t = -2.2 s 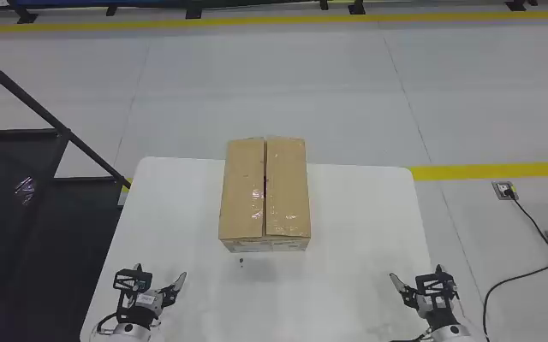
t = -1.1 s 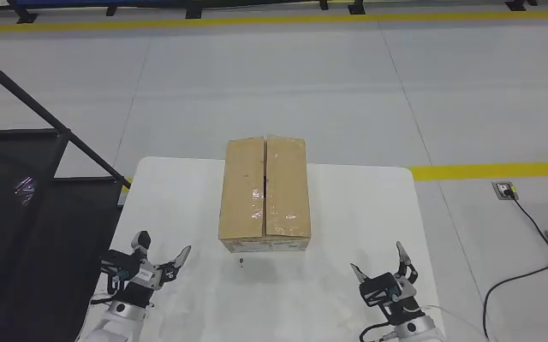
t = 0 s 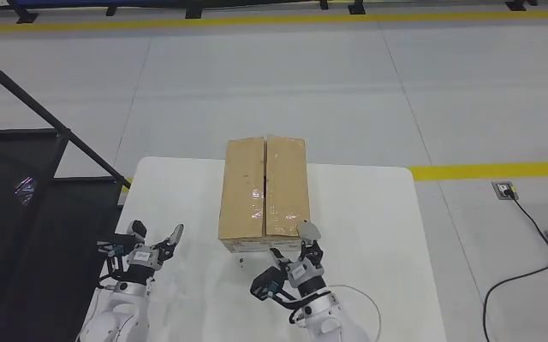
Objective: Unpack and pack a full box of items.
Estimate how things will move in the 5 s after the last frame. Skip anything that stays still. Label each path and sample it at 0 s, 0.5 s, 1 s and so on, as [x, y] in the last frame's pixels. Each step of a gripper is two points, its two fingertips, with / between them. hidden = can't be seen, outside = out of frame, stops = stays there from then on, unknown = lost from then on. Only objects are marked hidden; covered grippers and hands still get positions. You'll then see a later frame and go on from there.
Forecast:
cardboard box: [265, 195] [265, 195] [264, 196] [258, 206] [252, 218] [251, 223] [256, 223] [261, 222] [267, 222] [271, 220] [276, 218]
robot's left gripper: [133, 223]/[183, 226] [131, 223]/[181, 226] [129, 225]/[179, 228] [122, 226]/[174, 228] [146, 229]/[194, 243] [161, 241]/[206, 268] [190, 241]/[230, 276] [225, 245]/[259, 291] [128, 228]/[180, 246] [111, 230]/[164, 234] [110, 227]/[162, 231]
robot's right gripper: [270, 251]/[308, 221] [266, 237]/[297, 209] [276, 220]/[279, 217] [275, 232]/[275, 232] [271, 250]/[272, 250] [252, 289]/[289, 249] [268, 301]/[315, 252] [289, 283]/[344, 243] [263, 303]/[312, 258] [234, 306]/[264, 272] [258, 285]/[284, 257]

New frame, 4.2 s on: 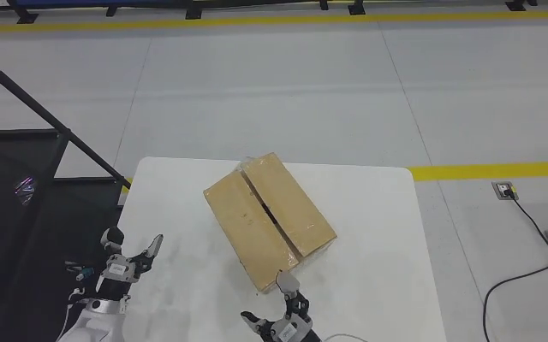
cardboard box: [269, 221] [273, 219] [277, 217] [281, 215] [281, 215] [282, 215] [285, 219] [287, 225] stops
robot's left gripper: [109, 229]/[163, 237] [111, 230]/[163, 234] [111, 224]/[163, 229] [118, 218]/[170, 225] [131, 196]/[183, 209] [180, 184]/[221, 208] [184, 198]/[223, 227] [191, 217]/[229, 251] [135, 210]/[184, 224] [129, 213]/[178, 223] [132, 212]/[180, 222]
robot's right gripper: [241, 317]/[284, 270] [242, 292]/[267, 263] [271, 283]/[299, 256] [306, 274]/[347, 250] [308, 271]/[372, 248] [309, 271]/[372, 248] [309, 271]/[372, 248] [309, 271]/[372, 248] [312, 263]/[372, 237] [315, 255]/[372, 233] [335, 238]/[358, 222]

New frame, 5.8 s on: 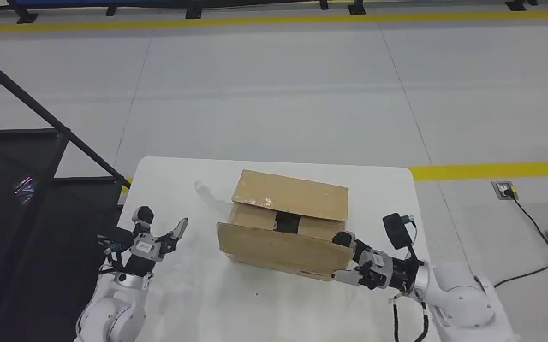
cardboard box: [286, 226] [283, 236] [282, 245] [282, 245] [282, 245] [284, 237] [285, 231] [285, 231] [285, 231] [287, 231] [291, 231]
robot's left gripper: [141, 208]/[188, 220] [173, 215]/[213, 253] [192, 235]/[223, 280] [186, 234]/[221, 274] [189, 234]/[223, 275] [188, 235]/[222, 276] [187, 236]/[221, 276] [188, 237]/[222, 278] [154, 226]/[198, 253] [183, 218]/[224, 240] [198, 222]/[237, 251]
robot's right gripper: [334, 278]/[335, 237] outside/[332, 285] [339, 330]/[335, 272] [349, 240]/[340, 234] [344, 218]/[336, 236] [345, 178]/[330, 203] [321, 131]/[328, 158] [324, 130]/[331, 160] [292, 169]/[295, 194] [288, 197]/[297, 220] [284, 195]/[294, 219]

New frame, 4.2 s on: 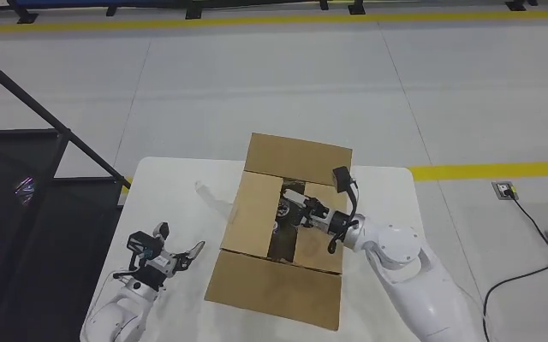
robot's left gripper: [161, 223]/[205, 244] [191, 219]/[231, 244] [204, 226]/[242, 257] [195, 227]/[235, 257] [194, 235]/[237, 272] [200, 224]/[247, 259] [183, 221]/[234, 249] [147, 227]/[201, 244] [149, 231]/[199, 246] [139, 224]/[194, 244] [185, 203]/[242, 246]
robot's right gripper: [286, 191]/[293, 214] [289, 196]/[298, 219] [279, 195]/[292, 220] [272, 196]/[284, 222] [270, 189]/[271, 220] [250, 201]/[245, 228] [265, 200]/[253, 222] [330, 205]/[301, 221] [349, 199]/[316, 213] [374, 203]/[333, 215] [428, 201]/[380, 205]

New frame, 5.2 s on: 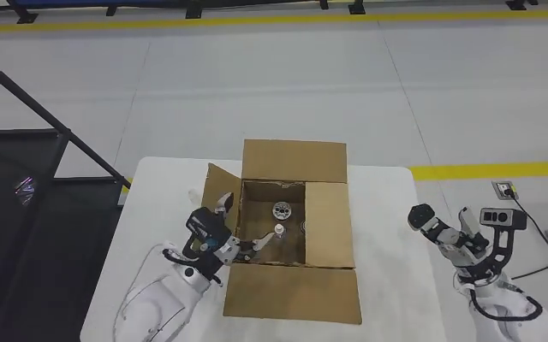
robot's left gripper: [226, 192]/[276, 235] [243, 192]/[290, 236] [282, 208]/[317, 236] [296, 223]/[322, 239] [297, 224]/[323, 239] [306, 236]/[330, 243] [310, 235]/[331, 241] [311, 234]/[330, 236] [314, 233]/[331, 235] [313, 228]/[329, 233] [321, 224]/[341, 236]
robot's right gripper: [468, 210]/[412, 209] [477, 213]/[419, 211] [515, 223]/[447, 213] [506, 216]/[442, 209] [498, 212]/[438, 207] [507, 208]/[443, 206] [510, 209]/[445, 206] [438, 191]/[405, 207] [383, 209]/[367, 228] [366, 220]/[353, 237] [428, 204]/[394, 216]

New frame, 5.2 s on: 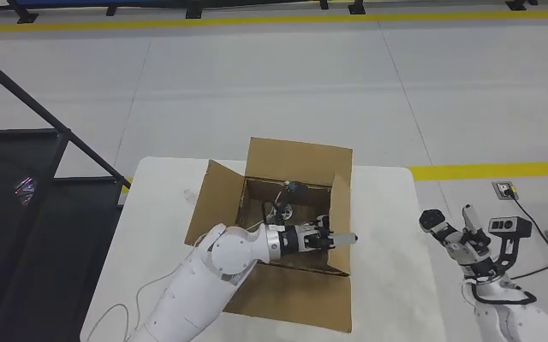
spray can: hidden hidden hidden hidden [307, 233] [307, 233] [307, 233] [307, 233] [308, 232] [333, 215] [395, 201]
robot's left gripper: [333, 224]/[357, 238] [354, 226]/[384, 236] [360, 230]/[396, 237] [365, 215]/[399, 222] [327, 184]/[350, 194] [235, 194]/[241, 210] [220, 182]/[217, 187] [193, 190]/[171, 183] stops
robot's right gripper: [471, 207]/[424, 213] outside/[487, 224] [534, 223]/[477, 227] [534, 221]/[477, 225] [463, 195]/[440, 190] [353, 216]/[371, 193] [294, 248]/[332, 207] [282, 253]/[316, 215] [291, 244]/[320, 218] [304, 223]/[314, 215] [426, 183]/[444, 182]

